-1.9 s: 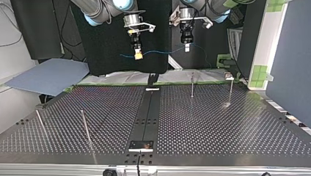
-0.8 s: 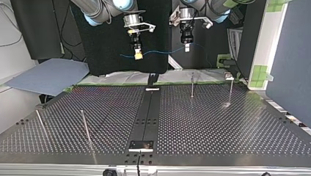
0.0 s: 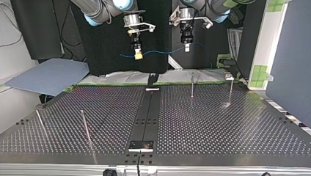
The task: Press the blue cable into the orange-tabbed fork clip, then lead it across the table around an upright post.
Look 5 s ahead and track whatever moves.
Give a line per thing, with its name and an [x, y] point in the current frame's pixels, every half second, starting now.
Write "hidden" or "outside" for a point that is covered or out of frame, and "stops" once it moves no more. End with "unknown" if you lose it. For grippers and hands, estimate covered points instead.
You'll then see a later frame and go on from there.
robot's left gripper: [187, 51] [187, 51] [187, 51] [187, 51] [187, 51] [188, 51] [188, 50] [188, 50] [188, 50] [190, 49] [197, 49]
robot's right gripper: [139, 56] [139, 56] [139, 56] [139, 56] [139, 56] [139, 56] [139, 56] [145, 55] [149, 58] [143, 64] [144, 66]

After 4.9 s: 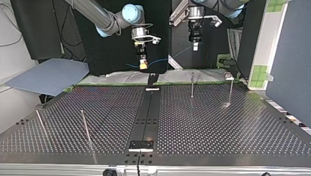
blue cable: [179, 54] [178, 59] [178, 65] [179, 69] [181, 70] [182, 71] [183, 73] [184, 74] [183, 77] [183, 80] [182, 80]
robot's left gripper: [195, 50] [199, 56] [200, 65] [198, 68] [200, 66] [201, 71] [204, 75] [205, 79] [205, 85] stops
robot's right gripper: [144, 66] [145, 68] [143, 70] [145, 72] [149, 72] [150, 73] [152, 71] [151, 75] [149, 80] [145, 87] [144, 87]

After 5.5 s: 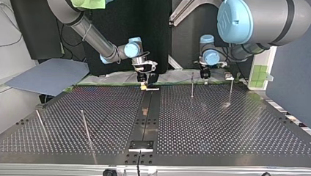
robot's left gripper: [205, 82] [203, 78] [197, 69] [195, 69] [198, 72] [197, 72] [197, 71] [196, 71] [191, 69] [183, 74] [180, 72]

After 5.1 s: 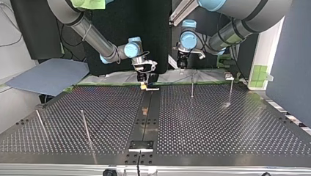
blue cable: [180, 79] [180, 79] [180, 80] [179, 81] [179, 81] [178, 82] [178, 82] [178, 82] [177, 82] [176, 84] [175, 88]
robot's left gripper: [181, 72] [184, 75] [185, 81] [182, 80] [181, 83] [181, 86] [180, 85] [180, 85] [180, 84] [178, 86] [175, 89]
robot's right gripper: [144, 86] [144, 86] [144, 86] [144, 86] [144, 86] [143, 86] [143, 86] [143, 86] [143, 85] [141, 92] [139, 97]

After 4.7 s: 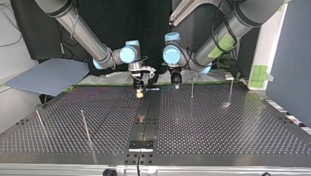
blue cable: [175, 86] [174, 90] [173, 94] [170, 103] [166, 113] [159, 121] [151, 128] [141, 130] [133, 133] [124, 129] [120, 127]
robot's left gripper: [178, 88] [175, 90] [174, 95] [174, 106] [171, 115] [166, 124] [157, 134] [146, 136] [135, 143] [119, 134] [112, 138]
robot's right gripper: [141, 94] [139, 99] [134, 107] [127, 115] [117, 123] [105, 125] [83, 131] [62, 133] [49, 133] [37, 133] [35, 132]

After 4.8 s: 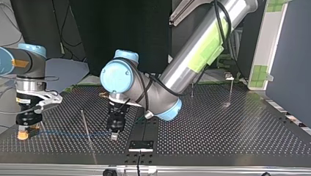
blue cable: [120, 129] [120, 123] [120, 122] [123, 118] [126, 115] [129, 113] stops
robot's left gripper: [114, 139] [110, 131] [109, 129] [110, 126] [112, 124] [115, 122] [114, 122] [117, 122] stops
robot's right gripper: [28, 133] [41, 132] [39, 131] [49, 125] [60, 118] [66, 111] [67, 110] [73, 106] [77, 98] [79, 90] [82, 84]

